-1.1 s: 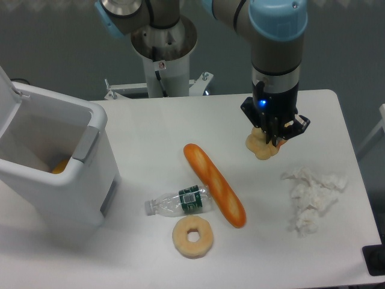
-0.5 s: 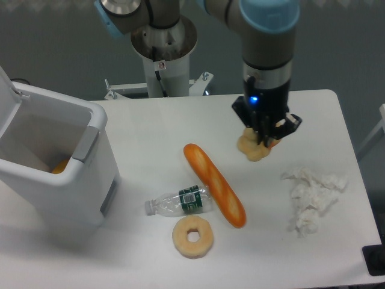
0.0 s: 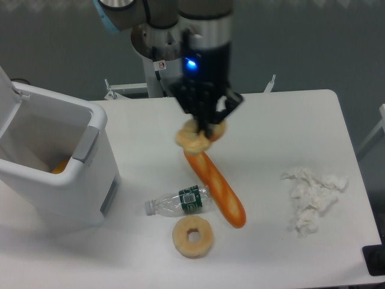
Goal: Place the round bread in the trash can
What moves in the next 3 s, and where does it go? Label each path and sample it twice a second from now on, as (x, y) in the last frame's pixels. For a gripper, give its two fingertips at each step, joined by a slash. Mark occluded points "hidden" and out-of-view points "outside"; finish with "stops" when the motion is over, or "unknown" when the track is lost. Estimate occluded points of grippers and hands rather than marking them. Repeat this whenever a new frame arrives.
round knotted bread roll: (200, 135) (112, 135) (60, 134) (47, 138) hidden hidden hidden
gripper: (205, 136)/(205, 136) (116, 136)/(116, 136) (60, 133)/(59, 132) (51, 131)/(23, 107) (63, 129)/(35, 106) (184, 158)/(152, 138) (279, 166)/(246, 146)

